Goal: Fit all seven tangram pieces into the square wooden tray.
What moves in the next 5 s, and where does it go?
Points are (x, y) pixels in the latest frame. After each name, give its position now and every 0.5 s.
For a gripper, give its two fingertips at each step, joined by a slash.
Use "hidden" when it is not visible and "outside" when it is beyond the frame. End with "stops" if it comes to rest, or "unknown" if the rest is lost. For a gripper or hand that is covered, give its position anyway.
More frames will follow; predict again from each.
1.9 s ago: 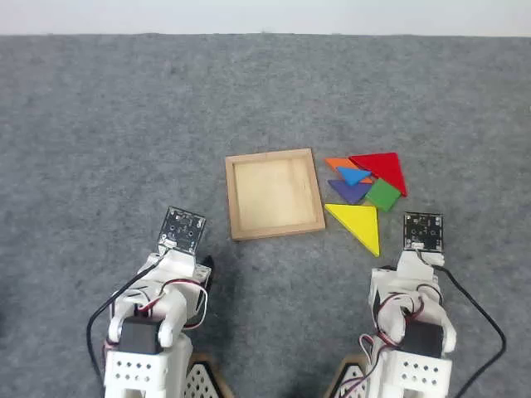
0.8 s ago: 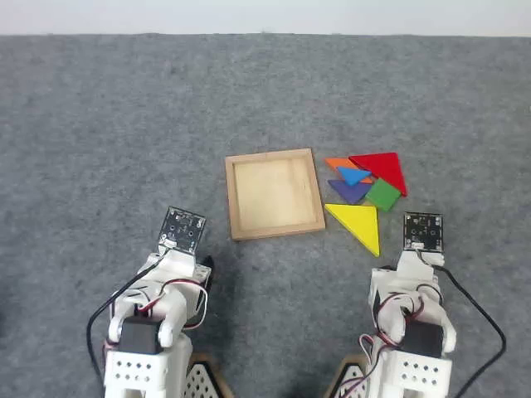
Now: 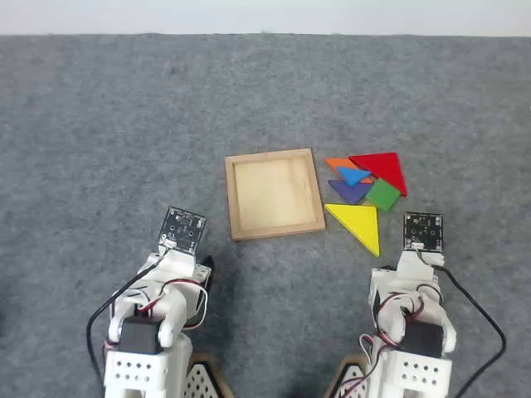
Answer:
large red triangle: (384, 169) (384, 169) (384, 169) (384, 169) (384, 169) (384, 169) (384, 169) (384, 169) (401, 173) (445, 197) (453, 227)
small blue triangle: (353, 175) (353, 175) (353, 175) (353, 175) (353, 175) (353, 175) (353, 175) (362, 169) (362, 155) stops
right gripper: (390, 270)/(398, 270) (390, 270)/(398, 270) (390, 270)/(398, 270) (389, 271)/(398, 271) (389, 263)/(397, 263) (395, 228)/(404, 226) (389, 189)/(396, 185) (379, 173)/(385, 167) (388, 170)/(394, 165) (429, 186)/(437, 181) (457, 189)/(465, 186)

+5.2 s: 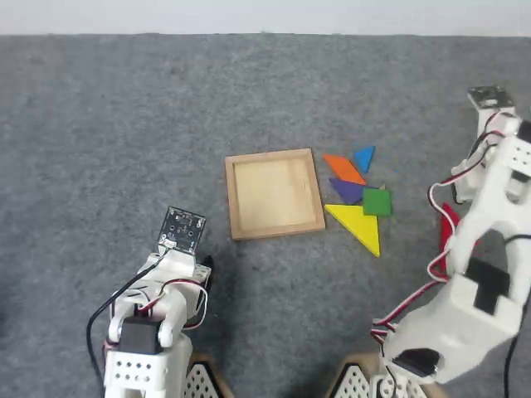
large red triangle: (454, 237) (454, 237) (454, 237) (454, 237) (454, 237) (454, 237) (457, 244) (463, 262) (460, 270) stops
right gripper: (465, 190)/(474, 187) (452, 213)/(464, 213) (458, 221)/(473, 223) (453, 233)/(471, 235) (455, 232)/(476, 235) (441, 232)/(469, 233) (444, 235)/(472, 237) (457, 240)/(482, 244) (464, 251)/(487, 258) (449, 267)/(476, 276) (447, 266)/(476, 278)

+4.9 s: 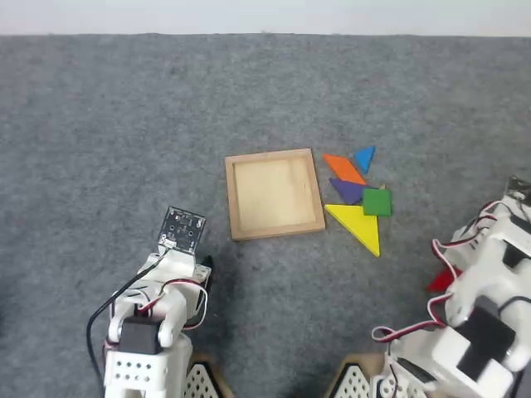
square wooden tray: (275, 194) (275, 194) (275, 194) (275, 194) (275, 194) (275, 194) (273, 195) (262, 199) stops
large red triangle: (460, 272) (454, 273) (448, 265) (440, 221) (350, 186) (261, 186) (256, 192) (248, 197) (249, 196) (249, 196) (244, 198)
right gripper: (448, 265)/(478, 278) (441, 266)/(470, 279) (434, 258)/(462, 270) (428, 216)/(454, 222) (337, 187)/(364, 184) (249, 189)/(275, 181) (241, 199)/(268, 187) (225, 207)/(261, 190) (273, 181)/(303, 170) (292, 193)/(312, 186) (281, 207)/(293, 201)

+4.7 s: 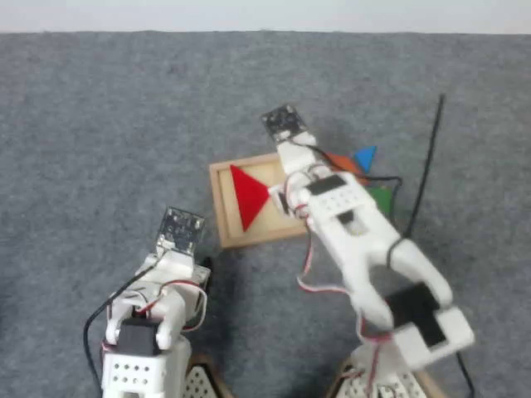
square wooden tray: (261, 200) (261, 200) (261, 200) (263, 200) (272, 206) (282, 216) stops
large red triangle: (249, 196) (241, 200) (236, 203) (237, 203) (246, 208) (256, 217) stops
large yellow triangle: (360, 222) (360, 222) (360, 222) (360, 222) (360, 222) (360, 222) (361, 222) (364, 217) (367, 211) (369, 213) (375, 217)
purple triangle: hidden hidden (350, 190) hidden hidden (350, 190) (350, 189) (349, 184) (348, 179) stops
right gripper: (292, 209)/(307, 201) (273, 206)/(284, 200) (273, 204)/(282, 199) (298, 207)/(306, 203) (312, 226)/(320, 222) (335, 233)/(343, 229) (353, 230)/(361, 224) (358, 222)/(366, 216) (361, 218)/(368, 211) (364, 220)/(371, 212) (371, 223)/(378, 216)

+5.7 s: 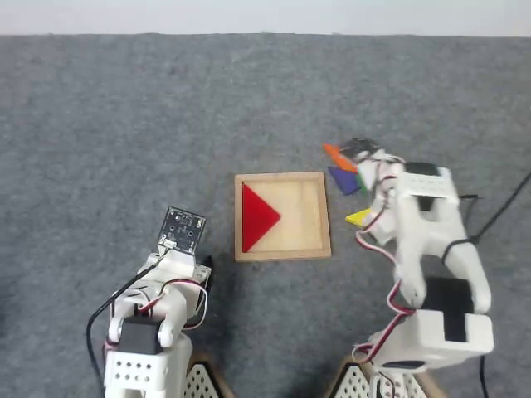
large yellow triangle: (384, 222) (384, 222) (384, 222) (384, 220) (385, 216) (388, 217) (390, 221) (391, 224) (391, 228) (383, 234) (375, 240)
right gripper: (382, 229)/(389, 221) (368, 235)/(385, 214) (368, 230)/(391, 210) (364, 224)/(395, 210) (369, 209)/(397, 201) (371, 222)/(396, 210) (371, 225)/(397, 214) (372, 224)/(399, 216) (371, 225)/(400, 219) (366, 233)/(394, 230) (361, 241)/(388, 241)

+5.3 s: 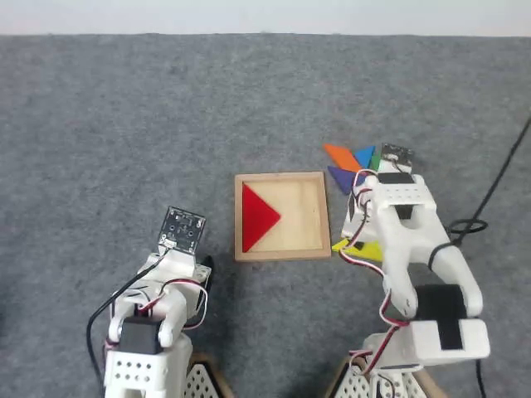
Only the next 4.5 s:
large yellow triangle: (370, 244) (359, 240) (355, 244) (353, 257) (353, 258) (353, 257) (356, 247) (362, 231) (366, 222) (366, 222)
right gripper: (358, 245)/(385, 247) (344, 228)/(373, 235) (345, 226)/(375, 234) (366, 230)/(392, 235) (344, 251)/(374, 248) (340, 261)/(370, 257) (343, 250)/(372, 251) (350, 225)/(377, 233) (353, 210)/(380, 225) (352, 211)/(378, 227)

